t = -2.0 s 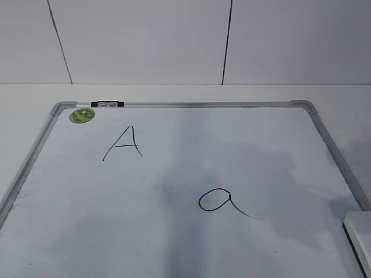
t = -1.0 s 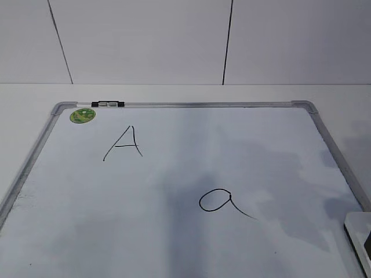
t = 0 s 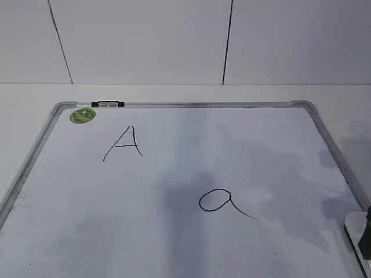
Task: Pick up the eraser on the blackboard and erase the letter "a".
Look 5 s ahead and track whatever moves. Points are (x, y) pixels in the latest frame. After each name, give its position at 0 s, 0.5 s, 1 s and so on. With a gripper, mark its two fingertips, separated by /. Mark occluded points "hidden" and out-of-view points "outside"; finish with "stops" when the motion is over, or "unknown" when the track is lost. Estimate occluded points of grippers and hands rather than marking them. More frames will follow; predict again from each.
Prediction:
white board eraser: (370, 249) (370, 249) (370, 249) (370, 249) (370, 250) (370, 250) (370, 250) (370, 251) (370, 235) (370, 222) (370, 231)
right gripper: (366, 259)/(370, 254) (364, 263)/(370, 258) (363, 266)/(370, 261) (362, 267)/(370, 262) (361, 266)/(370, 261) (359, 265)/(370, 260) (360, 265)/(370, 260) (360, 265)/(370, 261) (363, 250)/(370, 246) (367, 237)/(370, 233) (370, 246)/(370, 241)

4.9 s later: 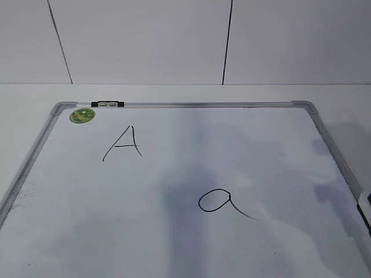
left gripper: outside outside outside outside (10, 159)/(0, 162) (14, 171)/(1, 174) (22, 170)/(5, 172) (27, 169)/(11, 171) (25, 169)/(12, 172) (26, 171)/(13, 173) (26, 172)/(16, 174)

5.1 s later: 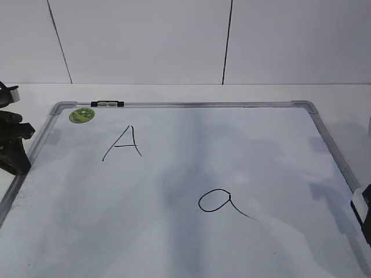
white board eraser: (370, 226) (370, 223) (370, 219) (329, 203) (293, 201) (257, 199) (235, 205) (222, 216) (240, 197) (260, 183) (224, 207)
right gripper: (369, 243)/(370, 239) (362, 239)/(370, 234) (360, 234)/(370, 229) (306, 205)/(357, 193) (271, 203)/(314, 189) (235, 201)/(272, 185) (212, 210)/(249, 186) (198, 221)/(235, 196) (218, 202)/(254, 180) (239, 186)/(275, 168) (201, 211)/(238, 186)

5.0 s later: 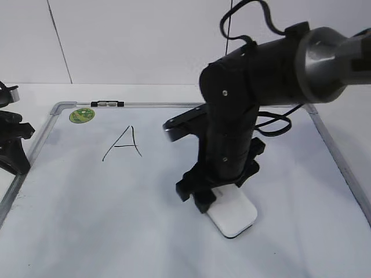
white board eraser: (225, 208) (213, 193) (277, 167) (325, 163) (339, 168) (340, 170) (340, 171) (337, 171) stops
left gripper: (26, 173)/(16, 174) (26, 173)/(16, 174) (26, 173)/(16, 174) (26, 173)/(16, 174) (26, 173)/(16, 174) (26, 173)/(16, 174) (26, 173)/(16, 174) (26, 173)/(16, 174) (26, 173)/(16, 174) (25, 170)/(15, 172) (23, 153)/(4, 156)
right gripper: (203, 211)/(239, 187) (188, 201)/(225, 173) (254, 170)/(295, 152) (303, 163)/(347, 153) (317, 168)/(361, 161) (317, 171)/(361, 164) (317, 172)/(361, 166) (316, 172)/(358, 166) (314, 167)/(358, 162) (316, 152)/(360, 148) (319, 148)/(364, 145)

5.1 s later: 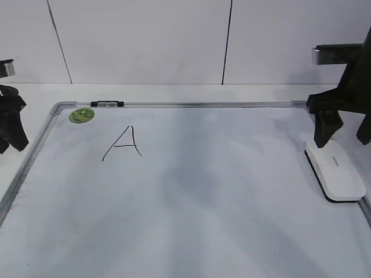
right gripper: (320, 147)/(365, 144) (348, 143)/(370, 140) outside outside outside outside outside outside outside outside outside

